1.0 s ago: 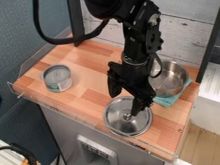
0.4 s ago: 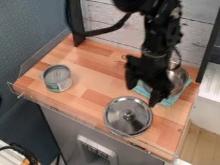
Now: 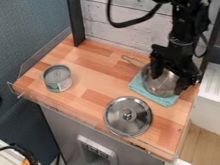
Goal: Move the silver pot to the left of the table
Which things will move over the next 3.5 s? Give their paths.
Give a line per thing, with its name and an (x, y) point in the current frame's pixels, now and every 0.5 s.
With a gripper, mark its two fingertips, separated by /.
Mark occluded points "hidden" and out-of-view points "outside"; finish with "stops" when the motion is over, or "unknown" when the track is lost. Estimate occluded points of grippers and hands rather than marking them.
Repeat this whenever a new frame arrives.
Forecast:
silver pot: (165, 78) (165, 78) (161, 76) (133, 67) (105, 57) (82, 50) (75, 52) (72, 55)
black robot gripper: (154, 78)/(177, 94) (162, 85)/(179, 98) (169, 89)/(175, 98) (143, 78)/(149, 85) (118, 67)/(123, 72) (96, 58)/(101, 62) (89, 60)/(93, 64) (85, 62)/(89, 66)

